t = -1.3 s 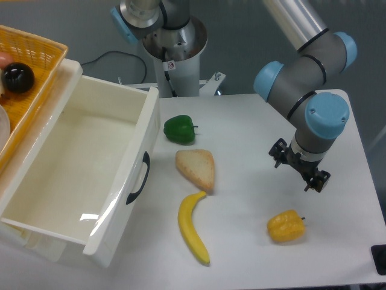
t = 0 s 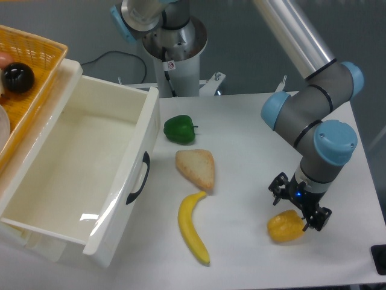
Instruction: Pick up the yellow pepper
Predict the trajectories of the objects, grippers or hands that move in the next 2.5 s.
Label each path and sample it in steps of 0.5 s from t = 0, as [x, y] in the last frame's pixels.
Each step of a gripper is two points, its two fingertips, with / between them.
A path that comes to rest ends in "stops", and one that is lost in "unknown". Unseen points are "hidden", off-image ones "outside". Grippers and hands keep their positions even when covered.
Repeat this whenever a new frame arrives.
gripper: [306, 227]/[277, 203] [298, 238]/[274, 211] [294, 237]/[274, 208] [298, 239]/[279, 210] [290, 232]/[281, 219] [293, 221]/[285, 210]

